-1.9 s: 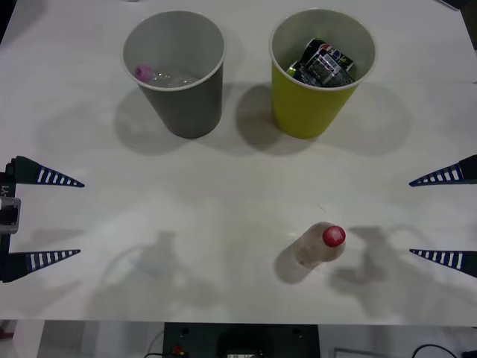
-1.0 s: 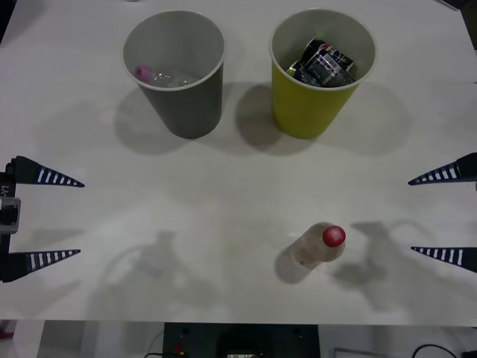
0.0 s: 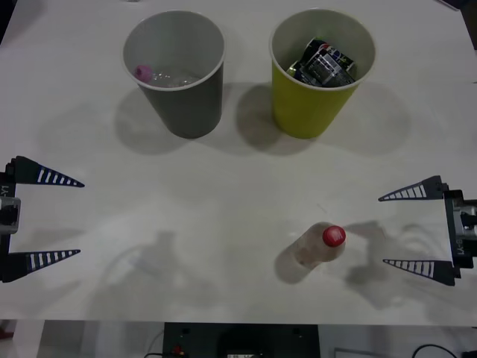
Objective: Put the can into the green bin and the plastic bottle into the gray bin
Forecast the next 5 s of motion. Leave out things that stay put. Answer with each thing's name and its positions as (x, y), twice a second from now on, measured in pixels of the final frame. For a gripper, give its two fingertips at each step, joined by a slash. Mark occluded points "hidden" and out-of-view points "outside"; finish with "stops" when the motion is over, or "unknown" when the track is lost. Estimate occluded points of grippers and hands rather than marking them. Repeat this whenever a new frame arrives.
plastic bottle with red cap: (319, 245) (319, 245) (319, 245) (319, 245) (319, 245) (319, 245) (318, 245) (322, 240) (330, 227) (327, 208) (320, 188)
robot's right gripper: (388, 258)/(383, 202) (369, 264)/(367, 210) (354, 269)/(352, 215) (331, 271)/(331, 218) (313, 272)/(315, 220) (310, 269)/(310, 225) (308, 252)/(308, 241) (311, 248)/(310, 237) (321, 239)/(320, 228) (322, 221)/(321, 211) (311, 205)/(313, 195)

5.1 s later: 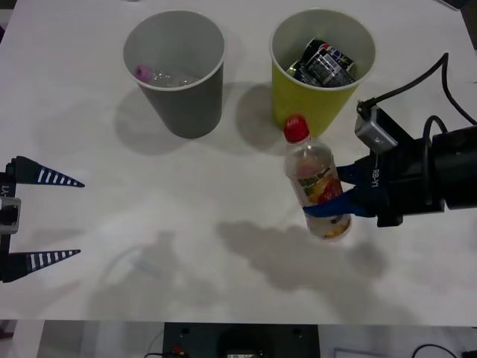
plastic bottle with red cap: (317, 182) (300, 141) (271, 90) (224, 41) (185, 9) (172, 5) (176, 29) (187, 48) stops
robot's right gripper: (308, 198)/(311, 189) (292, 161)/(296, 153) (269, 113)/(273, 105) (218, 54)/(224, 46) (170, 10)/(179, 4) (154, 8)/(163, 2) (144, 16)/outside (186, 5)/outside (252, 7)/outside (309, 64)/(318, 25) (358, 133)/(353, 79)

